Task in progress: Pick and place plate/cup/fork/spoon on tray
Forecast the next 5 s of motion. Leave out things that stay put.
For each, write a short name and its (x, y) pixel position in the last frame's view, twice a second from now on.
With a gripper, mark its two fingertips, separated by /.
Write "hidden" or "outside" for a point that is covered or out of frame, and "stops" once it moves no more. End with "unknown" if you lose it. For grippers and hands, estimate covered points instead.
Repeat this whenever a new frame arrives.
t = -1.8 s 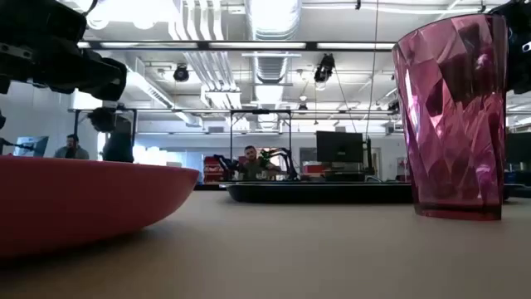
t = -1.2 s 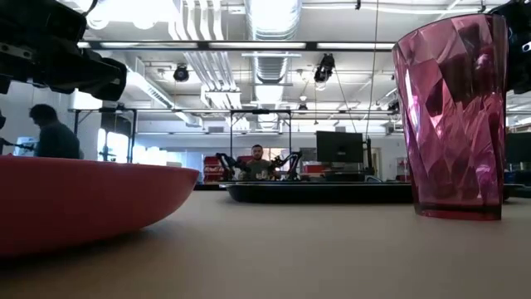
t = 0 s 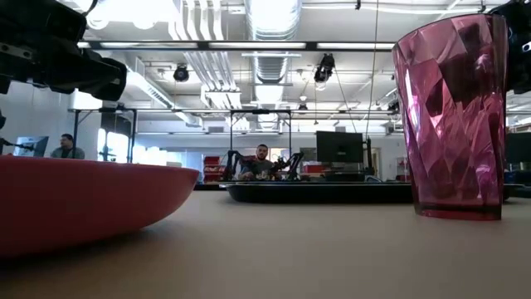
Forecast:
left gripper: (109, 90)/(123, 76) (109, 90)/(123, 76) (111, 79)/(123, 67) (115, 45)/(127, 37) (101, 20)/(116, 11) outside outside outside outside outside outside
right gripper: (433, 83)/(448, 87) (433, 83)/(448, 87) (433, 83)/(448, 87) (425, 63)/(441, 67) (423, 50)/(440, 54) (441, 29)/(456, 32) outside outside outside (370, 5)/(419, 33) (357, 8)/(412, 40)

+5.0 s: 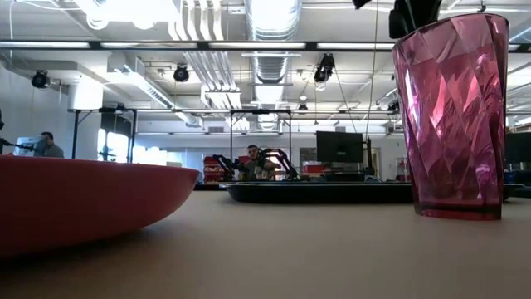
pink faceted translucent cup: (453, 116) (453, 116) (453, 116) (453, 116) (432, 102) (386, 76) (345, 66) (379, 96) (352, 119) (377, 133) (383, 131)
right gripper: (357, 8)/(412, 40) (365, 0)/(413, 40) (385, 41)/(421, 67) (405, 82)/(428, 95) (405, 93)/(421, 95) (377, 70)/(388, 68) (352, 53)/(359, 51) (381, 84)/(387, 83) (356, 109)/(362, 108) (380, 116)/(386, 115) (385, 119)/(391, 117)

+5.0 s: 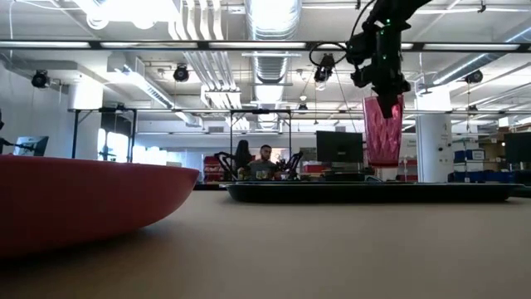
pink faceted translucent cup: (383, 131) (388, 144) (392, 154) stops
left gripper: outside outside outside outside outside outside (158, 71)/(165, 63) (158, 133)/(168, 128) (151, 165)/(165, 162) (149, 184)/(169, 182) (151, 191)/(177, 190)
right gripper: (385, 119)/(391, 117) (390, 131)/(395, 130) (393, 141)/(399, 141) (390, 136)/(396, 136) (385, 111)/(390, 111) (378, 43)/(383, 43) (374, 2)/(379, 2) outside outside outside outside

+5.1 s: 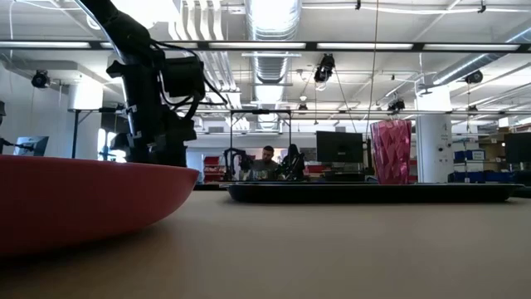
fork with pink handle: hidden hidden hidden hidden hidden hidden hidden (232, 92) (261, 119) (262, 133) (263, 148)
left gripper: (152, 192)/(179, 191) (148, 190)/(173, 189) (146, 188)/(168, 187) (151, 191)/(166, 190) (156, 193)/(164, 193) (161, 184)/(168, 184) (182, 156)/(189, 153) (227, 101)/(234, 95) (257, 125)/(264, 120) (258, 139)/(265, 135) (258, 153)/(265, 149)

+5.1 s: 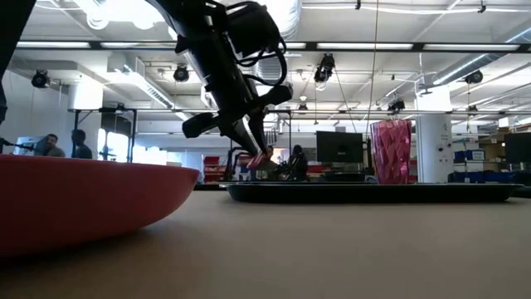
left gripper: (258, 155)/(265, 152) (266, 152)/(279, 145) (275, 149)/(292, 139) (283, 122)/(301, 108) (258, 51)/(271, 36) outside outside outside outside outside outside
right gripper: outside outside outside outside (347, 12)/(365, 21) (327, 54)/(341, 55) (298, 137)/(308, 133) (292, 165)/(298, 162) (292, 174)/(299, 171) (292, 183)/(300, 178) (283, 187)/(292, 184)

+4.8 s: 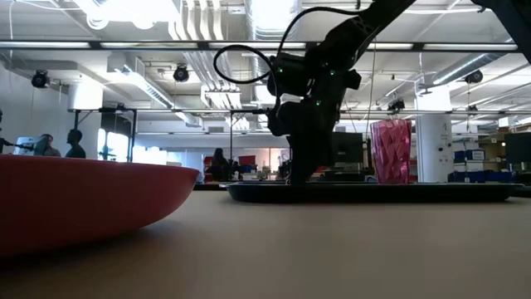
left gripper: outside outside outside outside outside (165, 56)/(173, 41) (155, 80)/(163, 60) (164, 103)/(173, 82) (204, 115)/(214, 102) (241, 116)/(248, 108) (262, 135)/(267, 130)
right gripper: (292, 188)/(301, 185) (270, 187)/(277, 183) (287, 187)/(294, 184) (319, 153)/(326, 145) outside outside outside (360, 10)/(367, 7) (363, 5)/(369, 2) outside outside

